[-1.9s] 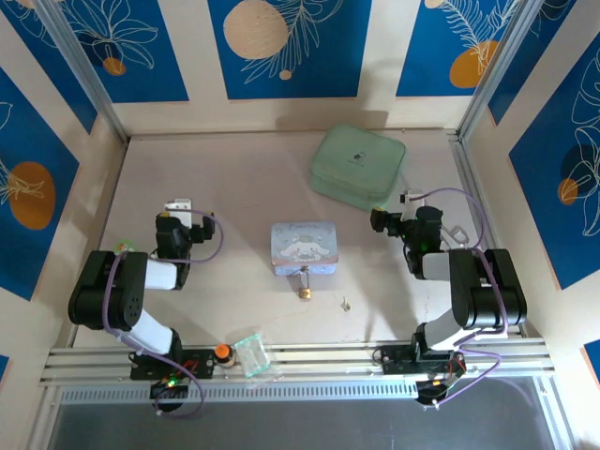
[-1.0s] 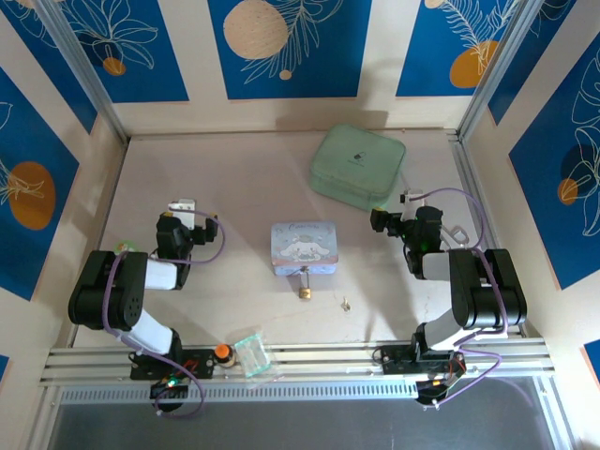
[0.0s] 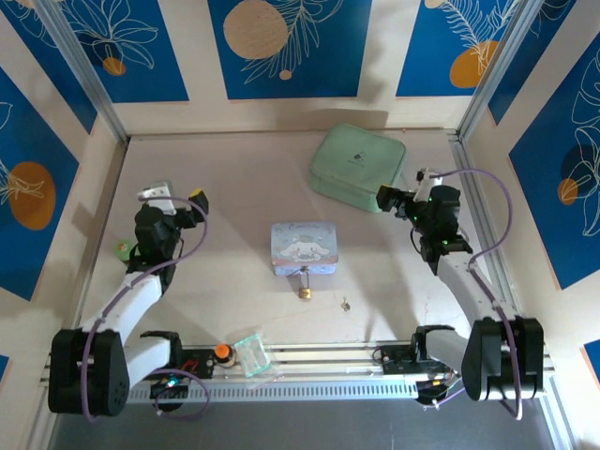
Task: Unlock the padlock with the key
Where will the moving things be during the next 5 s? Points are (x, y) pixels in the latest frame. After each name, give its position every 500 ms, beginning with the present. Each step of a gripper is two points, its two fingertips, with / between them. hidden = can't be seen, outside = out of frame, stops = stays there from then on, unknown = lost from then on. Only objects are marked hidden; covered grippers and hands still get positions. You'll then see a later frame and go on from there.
robot's left gripper: (165, 198)/(198, 192) (230, 225)/(255, 216) (259, 253)/(287, 246) (280, 279)/(309, 275) (283, 280)/(313, 277) (283, 279)/(312, 276) (284, 277)/(312, 275) (295, 284)/(318, 276) (301, 286)/(312, 264) (304, 286)/(305, 259) (298, 281)/(298, 264)
robot's right gripper: (386, 188)/(416, 192) (365, 222)/(391, 232) (342, 276)/(362, 280) (348, 301)/(361, 301) (347, 308)/(357, 307) (353, 308)/(356, 308) (351, 306)/(351, 306) (348, 306)/(348, 306) (333, 286)/(333, 286) (301, 280)/(301, 280) (297, 283)/(297, 283)

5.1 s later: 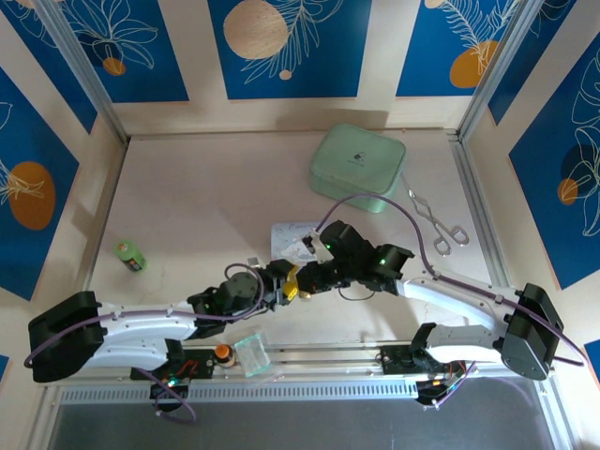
small metal key: hidden (299, 278) (294, 257) (289, 236) (287, 228) (287, 229) (287, 230) (301, 245) (319, 264) (325, 275) (328, 280)
robot's left gripper: (297, 279)/(296, 265) (294, 271)/(294, 271) (287, 257)/(288, 256) (280, 227)/(280, 227) (282, 218)/(282, 218) (280, 216)/(280, 216) (279, 218)/(281, 214) (261, 226)/(283, 213) (273, 265)/(295, 262) (290, 284)/(309, 284) (300, 284)/(316, 284)
robot's right gripper: (298, 282)/(298, 282) (303, 283)/(303, 283) (300, 269)/(322, 271) (292, 237)/(298, 239) (286, 229)/(288, 230) (288, 227)/(288, 227) (291, 228)/(291, 228) (302, 241)/(302, 241) (326, 261)/(326, 261) (332, 275)/(332, 275) (334, 281)/(334, 281)

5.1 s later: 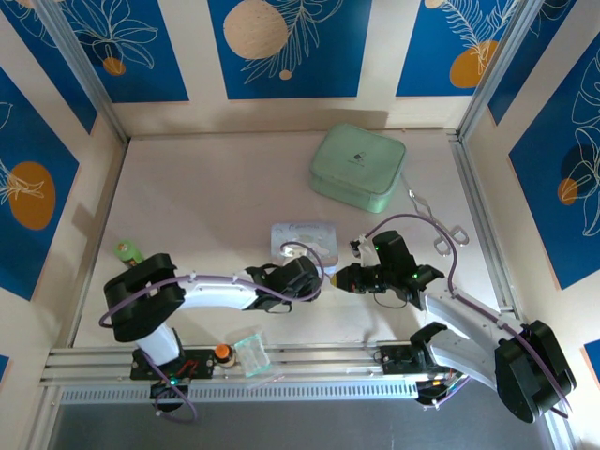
robot's left gripper: (301, 284)/(315, 285) (302, 286)/(310, 287) (304, 286)/(310, 285) (305, 284)/(310, 283) (308, 283)/(310, 282) (308, 280)/(309, 279) (310, 277)/(311, 276) (311, 275)/(312, 274) stops
robot's right gripper: (334, 281)/(334, 281) (335, 284)/(335, 284) (335, 284)/(335, 284) (336, 290)/(336, 290) (333, 294)/(333, 294) (330, 296)/(330, 296) (328, 293)/(328, 293) (328, 291)/(328, 291) (329, 287)/(329, 287) (329, 285)/(329, 285) (327, 282)/(327, 282)

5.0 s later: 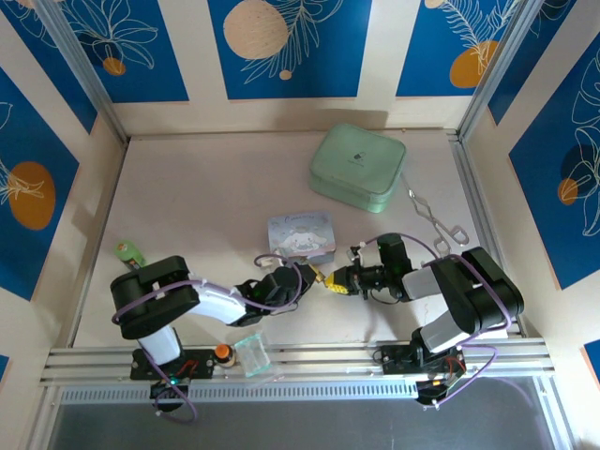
small metal key: (323, 281) (323, 280) (321, 286) (318, 291) (315, 296) (313, 297) (311, 296) (311, 294) (312, 291) (315, 289) (317, 288)
brass padlock: (316, 273) (316, 272) (314, 277) (311, 281) (309, 285) (307, 286) (306, 285) (306, 283) (306, 281) stops
robot's left gripper: (314, 273)/(315, 272) (315, 272)/(315, 271) (317, 276)/(318, 275) (310, 282)/(311, 281) (306, 282)/(307, 282) (302, 280)/(303, 280) (303, 281)/(304, 281) (304, 281)/(304, 280) (304, 279)/(305, 279) stops
robot's right gripper: (327, 282)/(327, 282) (326, 279)/(327, 280) (328, 278)/(331, 281) (325, 268)/(343, 275) (324, 280)/(350, 273) (319, 293)/(332, 285) (314, 299)/(320, 292) (313, 294)/(315, 292) (315, 291)/(316, 289) (317, 288)/(324, 286) (318, 285)/(331, 283)

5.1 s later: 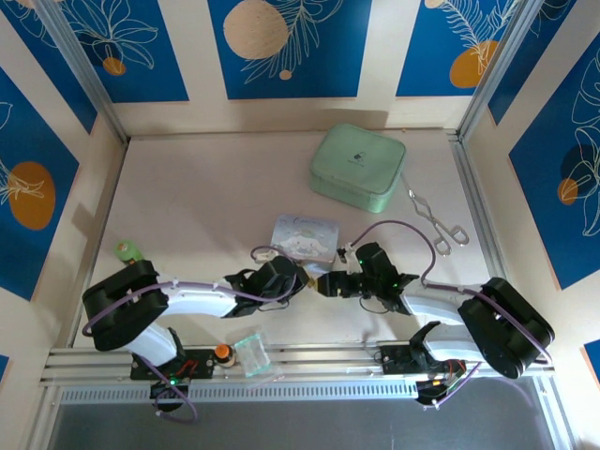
small metal key: (317, 288) (313, 296) (301, 302) (300, 301) (299, 300) (294, 300) hidden hidden hidden hidden (278, 297)
brass padlock: (309, 279) (306, 286) (295, 289) hidden hidden hidden hidden hidden hidden hidden (284, 286)
robot's left gripper: (306, 277)/(306, 277) (304, 284)/(304, 284) (294, 284)/(294, 284) (294, 283)/(295, 283) (291, 286)/(297, 284) (288, 285)/(292, 285) (276, 283)/(284, 284) (273, 287)/(284, 289) (277, 287)/(286, 290) (282, 290)/(290, 293) (273, 257)/(307, 265)
robot's right gripper: (319, 283)/(333, 282) (326, 276)/(341, 277) (334, 272)/(351, 273) (323, 258)/(343, 261) (317, 256)/(336, 260) (316, 255)/(335, 259) (315, 255)/(334, 259) (315, 255)/(333, 259) (316, 254)/(334, 259) (317, 254)/(335, 258) (324, 249)/(345, 252)

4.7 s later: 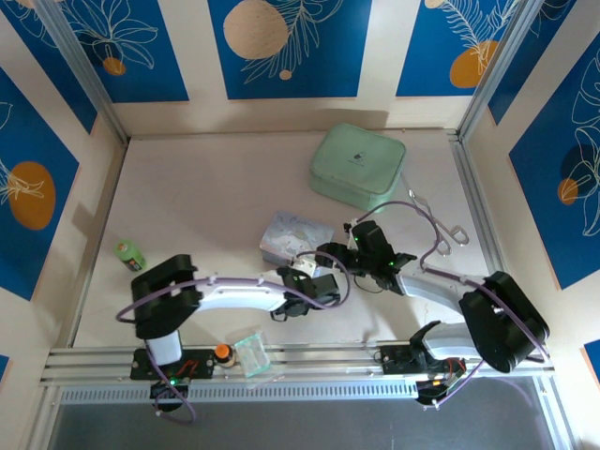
light blue cartoon tin box: (296, 243) (296, 243) (296, 243) (297, 243) (298, 244) (301, 247) (304, 250) (306, 250) (310, 250) (312, 247) (314, 245)
robot's left gripper: (278, 286)/(299, 294) (251, 238)/(286, 240) (243, 231)/(274, 228) (242, 236)/(272, 232) (238, 238)/(268, 234) (238, 238)/(268, 234) (238, 236)/(268, 234) (240, 235)/(271, 233) (271, 231)/(298, 252) (290, 250)/(304, 275) (293, 251)/(303, 272)
robot's right gripper: (319, 254)/(337, 258) (324, 253)/(349, 255) (295, 285)/(319, 278) (273, 283)/(292, 276) (280, 285)/(293, 280) (289, 288)/(298, 285) (301, 295)/(317, 290) (311, 298)/(323, 295) (325, 295)/(334, 295) (327, 293)/(336, 294) (327, 291)/(334, 293)

